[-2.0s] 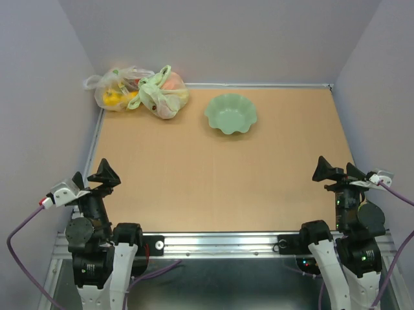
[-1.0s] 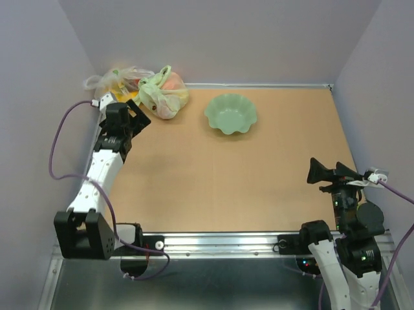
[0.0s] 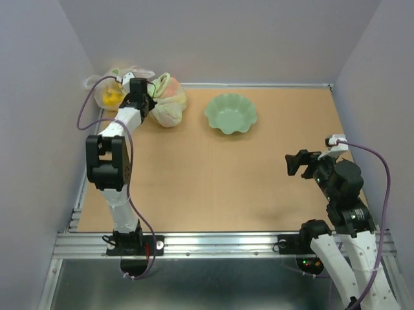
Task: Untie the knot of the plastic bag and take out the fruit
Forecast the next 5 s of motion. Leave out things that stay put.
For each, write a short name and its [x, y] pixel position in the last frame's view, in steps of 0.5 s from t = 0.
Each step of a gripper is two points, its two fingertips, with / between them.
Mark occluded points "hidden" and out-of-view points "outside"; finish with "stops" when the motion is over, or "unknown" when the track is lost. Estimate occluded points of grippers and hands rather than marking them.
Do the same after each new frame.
light green plastic bag: [167, 101] [181, 141] [225, 171] [232, 188] [230, 190] [230, 189] [230, 186] [225, 173] [220, 160] [217, 152] [217, 153]
orange: hidden hidden hidden hidden hidden hidden hidden [253, 189] [230, 185] [229, 179] [229, 179]
orange: hidden hidden hidden hidden hidden hidden hidden [233, 186] [214, 176] [212, 172] [212, 172]
yellow mango: hidden hidden hidden hidden [226, 205] [226, 205] [227, 202] [219, 191] [200, 174] [200, 165] hidden
robot's left gripper: [149, 104]/[149, 104] [163, 128]/[163, 128] [220, 154]/[220, 154] [216, 174]/[216, 174] [215, 171]/[215, 171] [216, 169]/[216, 169] [216, 169]/[216, 169] [193, 157]/[193, 157] [173, 149]/[174, 148] [161, 140]/[182, 139] [200, 143]/[223, 149]
robot's right gripper: [285, 154]/[308, 152] [269, 143]/[289, 139] [269, 142]/[289, 138] [263, 153]/[280, 147] [248, 168]/[261, 158] [228, 168]/[236, 162] [224, 159]/[228, 158] [250, 142]/[250, 142] [268, 140]/[268, 140] [247, 141]/[265, 132] [247, 134]/[267, 129]

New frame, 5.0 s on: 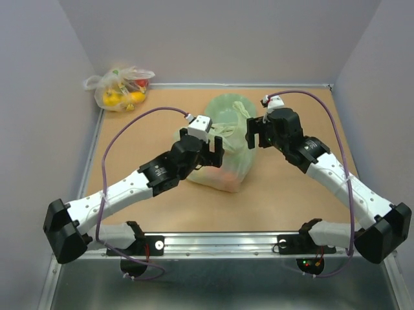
light green plastic bag: [217, 153] [216, 154] [217, 151] [217, 152] [216, 151] [219, 150] [220, 156] [223, 156] stops
robot's left gripper: [200, 143]/[222, 149] [204, 143]/[226, 144] [210, 149]/[232, 145] [210, 139]/[229, 130] [207, 138]/[219, 132] [167, 118]/[167, 118] [147, 142]/[147, 142] [159, 132]/[159, 132] [159, 134]/[159, 134] [156, 136]/[156, 136] [153, 137]/[153, 137]
robot's right gripper: [247, 134]/[267, 129] [247, 139]/[255, 138] [249, 135]/[249, 135] [249, 138]/[249, 138] [248, 140]/[248, 140] [262, 133]/[262, 133] [267, 144]/[278, 140] [241, 128]/[259, 113] [230, 140]/[243, 126] [231, 150]/[241, 137] [235, 148]/[235, 148]

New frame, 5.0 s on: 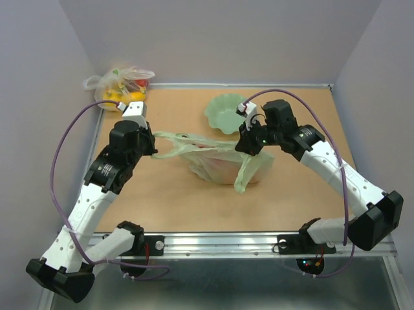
light green plastic bag: [223, 160] [226, 162] [225, 163] [224, 165] [224, 164] [226, 160] [229, 165] [230, 168] [229, 166] [226, 166] [224, 172]
orange: hidden hidden hidden hidden hidden hidden hidden [223, 185] [226, 178] stops
robot's left gripper: [153, 137]/[154, 137] [172, 118]/[191, 129] [209, 136]/[220, 156] [206, 139]/[216, 159] [211, 137]/[220, 156] [225, 165]/[229, 175] [224, 193]/[224, 193] [219, 206]/[221, 208] [220, 169]/[232, 182] [193, 167]/[211, 168] [179, 174]/[196, 170]
robot's right gripper: [235, 148]/[235, 148] [234, 148]/[234, 148] [233, 148]/[233, 148] [232, 149]/[232, 149] [232, 149]/[232, 149] [231, 145]/[231, 145] [242, 135]/[242, 135] [245, 129]/[255, 129] [231, 129]/[245, 124] [247, 169]/[258, 168] [259, 177]/[268, 180]

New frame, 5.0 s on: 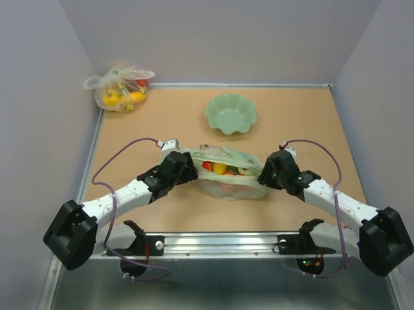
light green plastic bag: [224, 172] [226, 168] [227, 165] [226, 164] [222, 163] [221, 162] [222, 162] [223, 164] [222, 165] [216, 169] [216, 168]
yellow mango: [219, 167] [220, 161] [220, 157] [219, 156] [218, 157] [216, 155] [216, 154] [216, 153] [218, 155] [217, 159] [217, 158]
small striped watermelon: [234, 169] [237, 162] [237, 160] [236, 160] [233, 158] [233, 155] [234, 153] [235, 151] [234, 153] [233, 159] [233, 157]
robot's left gripper: [179, 174]/[196, 170] [181, 171]/[198, 168] [181, 157]/[200, 159] [190, 156]/[206, 165] [209, 166]/[218, 181] [228, 165]/[238, 180] [228, 201]/[231, 207] [231, 176]/[241, 193] [217, 159]/[232, 171] [191, 164]/[209, 168] [192, 164]/[210, 168]
robot's right gripper: [259, 177]/[268, 180] [243, 176]/[256, 177] [242, 151]/[258, 146] [238, 152]/[252, 145] [242, 145]/[242, 145] [241, 143]/[241, 143] [257, 135]/[257, 135] [247, 126]/[259, 123] [230, 161]/[236, 158] [256, 187]/[259, 187] [243, 164]/[256, 160]

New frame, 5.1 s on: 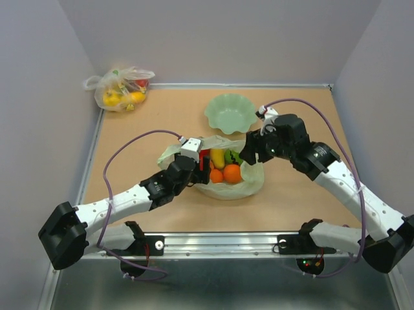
light green plastic bag: [217, 168] [217, 168] [212, 167] [204, 165] [182, 167] stops
orange: [232, 174] [233, 174] [227, 172] [217, 169] [193, 169] [192, 144] [228, 94] [225, 101] [223, 108] hidden [222, 110]
orange: [215, 177] [216, 177] [210, 176] [201, 174] [181, 178] [182, 179] [185, 183] stops
yellow mango: [217, 158] [217, 158] [212, 157] [204, 156] [187, 157] hidden [186, 157] stops
red-orange fruit: [206, 165] [206, 165] [202, 164] [195, 161] [177, 164] [174, 163] stops
small striped watermelon: [234, 157] hidden hidden hidden hidden hidden [201, 158] [201, 158] [201, 158] [201, 158] hidden
robot's left gripper: [192, 163]/[210, 168] [192, 163]/[210, 168] [191, 168]/[209, 172] [172, 170]/[190, 169] [155, 162]/[173, 158] [154, 161]/[172, 157] [156, 160]/[175, 157] [163, 157]/[182, 157] [163, 156]/[182, 156] [161, 156]/[180, 155] [157, 160]/[175, 156]
robot's right gripper: [238, 155]/[250, 149] [221, 170]/[235, 162] [226, 181]/[242, 173] [211, 175]/[223, 168] [191, 180]/[200, 170] [188, 159]/[197, 146] [220, 102]/[235, 97] [225, 116]/[237, 114] [219, 113]/[235, 110] [188, 129]/[199, 115] [189, 172]/[195, 165]

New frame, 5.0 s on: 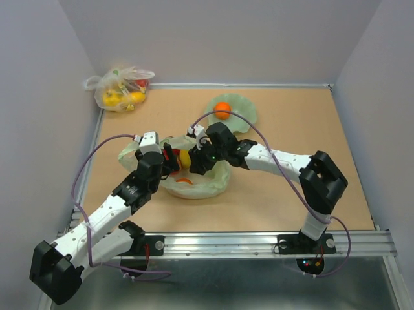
orange: [184, 185] [177, 189] [176, 187] [175, 187] [178, 185] [186, 169] hidden hidden [241, 116] stops
robot's left gripper: [157, 159]/[175, 156] [155, 165]/[173, 160] [150, 168]/[168, 162] [145, 173]/[162, 166] [147, 174]/[162, 165] [148, 173]/[163, 164] [148, 171]/[164, 163] [152, 170]/[168, 163] stops
robot's right gripper: [189, 171]/[195, 164] [181, 187]/[191, 175] [176, 188]/[186, 174] [172, 196]/[181, 182] [173, 197]/[180, 186] [177, 176]/[185, 164] [212, 119]/[226, 112] [237, 114]/[249, 112] [231, 107]/[250, 104] [216, 99]/[234, 90] [179, 165]/[188, 152]

